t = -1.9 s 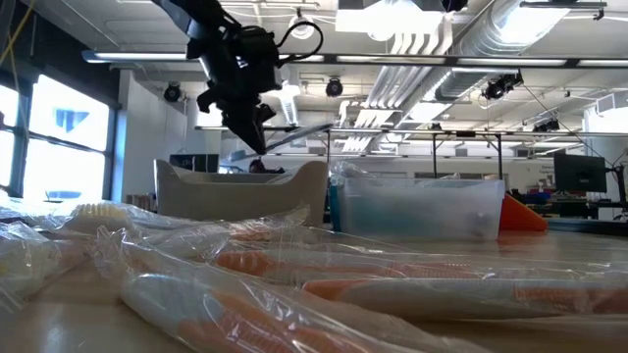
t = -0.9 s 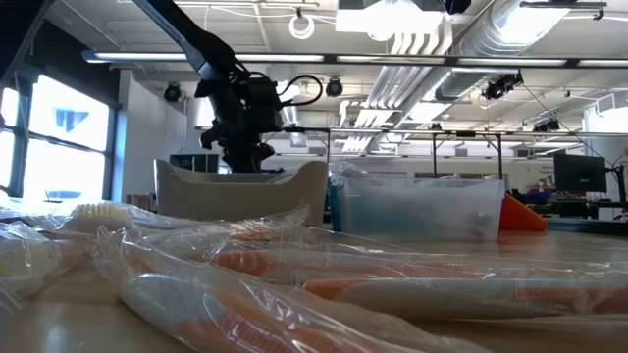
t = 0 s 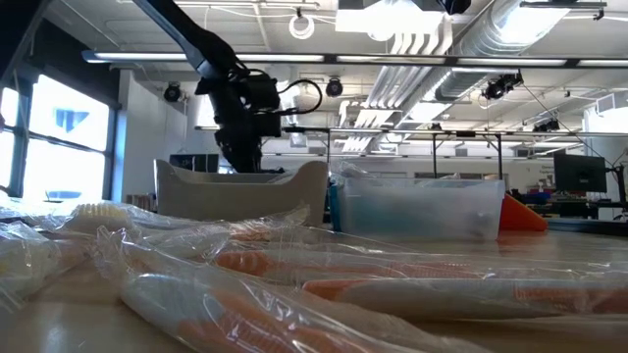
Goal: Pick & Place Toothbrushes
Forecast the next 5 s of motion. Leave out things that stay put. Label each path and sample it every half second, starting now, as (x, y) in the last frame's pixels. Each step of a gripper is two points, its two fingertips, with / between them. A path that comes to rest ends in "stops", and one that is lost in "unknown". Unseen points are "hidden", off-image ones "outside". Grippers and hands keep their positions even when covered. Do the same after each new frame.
robot's left gripper: (259, 188)/(257, 186) (259, 180)/(258, 178) (251, 157)/(251, 157) (241, 67)/(241, 67) outside outside outside outside outside outside outside

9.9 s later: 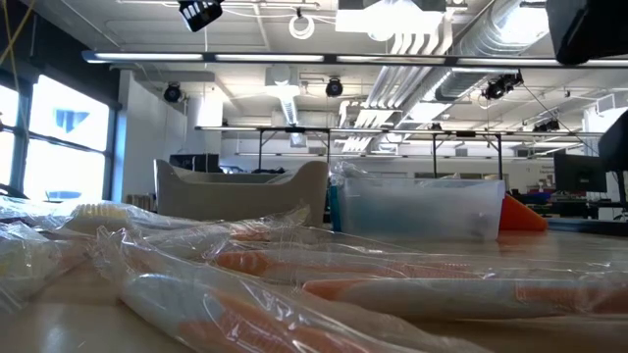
wrapped orange toothbrush: (535, 296) (535, 295) (606, 295) hidden hidden hidden hidden hidden hidden hidden hidden
robot's left gripper: outside outside outside (213, 5)/(213, 5) outside outside outside outside outside outside outside

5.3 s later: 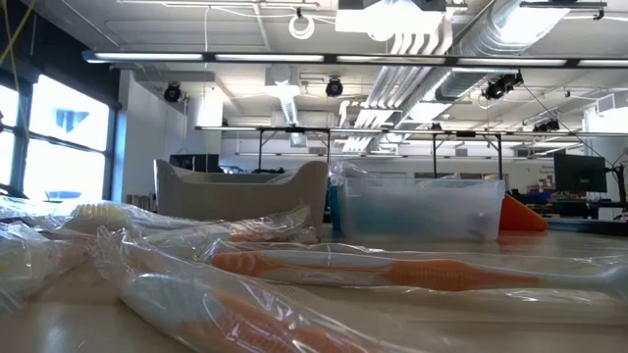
wrapped orange toothbrush: hidden hidden hidden (275, 22) (251, 35) (227, 48) (232, 87) (243, 131) (244, 155) (242, 159) (232, 156)
robot's left gripper: outside outside outside outside (265, 17)/(265, 14) (233, 20)/(234, 18) (222, 69)/(223, 66) (232, 104)/(233, 101) (234, 122)/(235, 120) (236, 131)/(240, 124) (232, 135)/(245, 115)

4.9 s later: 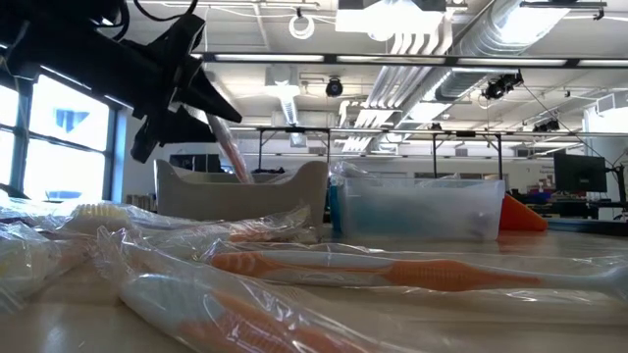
wrapped orange toothbrush: (233, 154) (228, 164) (220, 172) (209, 180) stops
robot's left gripper: (233, 137)/(243, 119) (237, 116)/(248, 104) (256, 50)/(270, 45) (276, 33)/(283, 26) (265, 28)/(266, 25) outside outside outside outside outside (207, 7)/(207, 7)

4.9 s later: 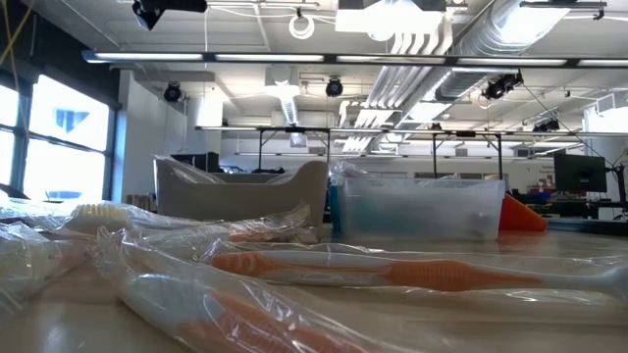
wrapped orange toothbrush: (423, 273) (423, 273) (423, 273) (423, 272) (422, 271) (422, 270) (429, 265) (438, 209) (437, 102) hidden hidden
robot's left gripper: (208, 7)/(208, 7) (206, 6)/(206, 6) (206, 6)/(206, 6) (206, 6)/(206, 6) (206, 7)/(206, 7) (206, 7)/(206, 7) (205, 9)/(205, 9) (203, 11)/(203, 11) (204, 11)/(204, 11) (206, 7)/(206, 7) outside
robot's right gripper: outside outside/(444, 28) (529, 163)/(499, 179) (526, 189)/(494, 201) (541, 300)/(504, 285) (534, 321)/(510, 306) (532, 322)/(530, 321) (569, 273)/(567, 273) (455, 76)/(455, 77) outside outside

